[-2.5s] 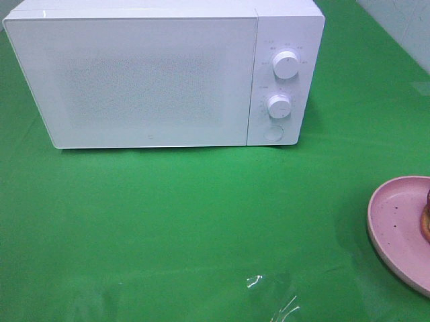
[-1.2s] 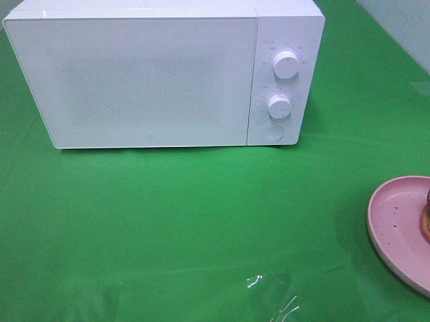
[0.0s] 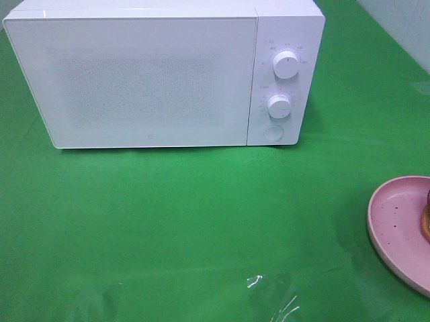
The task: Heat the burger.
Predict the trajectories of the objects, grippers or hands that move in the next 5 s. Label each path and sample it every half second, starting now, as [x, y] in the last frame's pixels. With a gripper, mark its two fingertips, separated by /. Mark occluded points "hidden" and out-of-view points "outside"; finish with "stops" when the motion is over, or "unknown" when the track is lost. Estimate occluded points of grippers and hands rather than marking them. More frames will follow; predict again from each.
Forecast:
black robot gripper: outside outside [365, 107]/[372, 81] [313, 135]/[325, 115] [295, 130]/[304, 118] [277, 125]/[282, 122] [310, 131]/[312, 127] [300, 147]/[301, 142] [286, 145]/[287, 140] [278, 142]/[278, 137] [274, 138]/[275, 133]

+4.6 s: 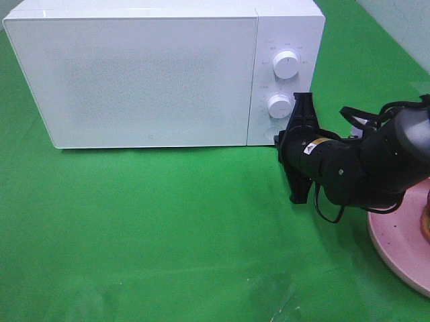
white microwave door: [141, 83] [141, 83] [141, 83] [141, 83] [141, 85] [130, 103] [96, 136] [72, 152] [67, 154] stops
black robot gripper: [276, 141]/[277, 136] [273, 137]/[274, 133] [272, 139]/[273, 135] [272, 137]/[273, 133] [270, 134]/[271, 130] [268, 134]/[269, 130] [269, 133]/[270, 129] [278, 128]/[279, 124] [282, 133]/[283, 129] [279, 151]/[281, 147] [278, 185]/[280, 180]

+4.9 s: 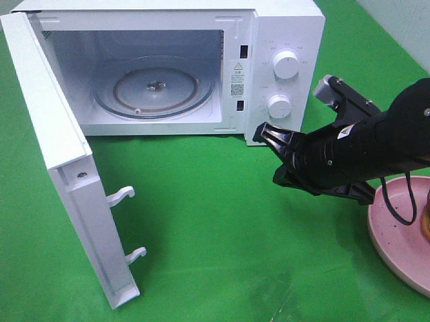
black robot gripper: [275, 179]/[277, 175] [292, 208]/[292, 199] [322, 201]/[324, 190] [353, 195]/[356, 181] [362, 217]/[368, 200] [367, 235]/[376, 218] [360, 256]/[381, 240] [363, 260]/[384, 246] [370, 260]/[388, 247] [377, 260]/[391, 248] [384, 259]/[396, 249]

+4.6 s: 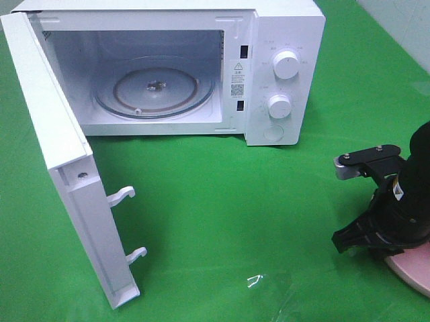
pink plate: [429, 237] [429, 234] [429, 231] [429, 227] [429, 219] [429, 210] [429, 202] [419, 197] [393, 190] [357, 178] [319, 168]
burger: hidden hidden hidden hidden hidden hidden hidden [421, 168] [398, 158] [358, 145] [314, 133]
black robot gripper: [378, 260]/[392, 248] [386, 259]/[397, 249] [394, 259]/[402, 249] [401, 258]/[407, 249] [405, 254]/[411, 245] [406, 250]/[411, 242] [402, 248]/[406, 240] [392, 246]/[395, 237] [379, 239]/[381, 230] [356, 228]/[358, 218] [331, 217]/[333, 206]

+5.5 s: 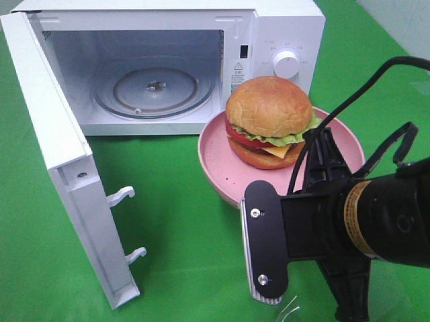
pink plate: [282, 160] [268, 165] [254, 169] [253, 172] [233, 168] [224, 164] [193, 154] [179, 138] [169, 126] [159, 115] [151, 103]
burger: [271, 122] [252, 131] [234, 140] [230, 145] [211, 140] [202, 135] [173, 127] [159, 113] [151, 101] [143, 90] [136, 78]
black robot gripper: [306, 207]/[308, 196] [307, 203]/[309, 193] [308, 200]/[311, 190] [311, 200]/[314, 190] [293, 195]/[296, 185] [283, 191]/[286, 181] [245, 178]/[248, 168] [222, 159]/[225, 150] [206, 147]/[209, 138] [191, 134]/[193, 126] [176, 122]/[179, 114]

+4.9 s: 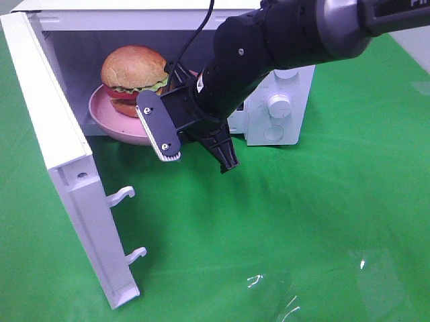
pink plate: [151, 105] [148, 94] [145, 92] [150, 90] [154, 89] stops
burger: [136, 81] [135, 66] [132, 66] [138, 66] [144, 65] stops
black robot gripper: [178, 124]/[181, 116] [169, 113]/[171, 105] [163, 109]/[165, 102] [166, 108]/[168, 101] [169, 107]/[171, 100] [171, 112]/[173, 96] [174, 121]/[177, 84] [184, 129]/[188, 75] [204, 141]/[208, 78] [234, 164]/[241, 94] [264, 175]/[279, 104]

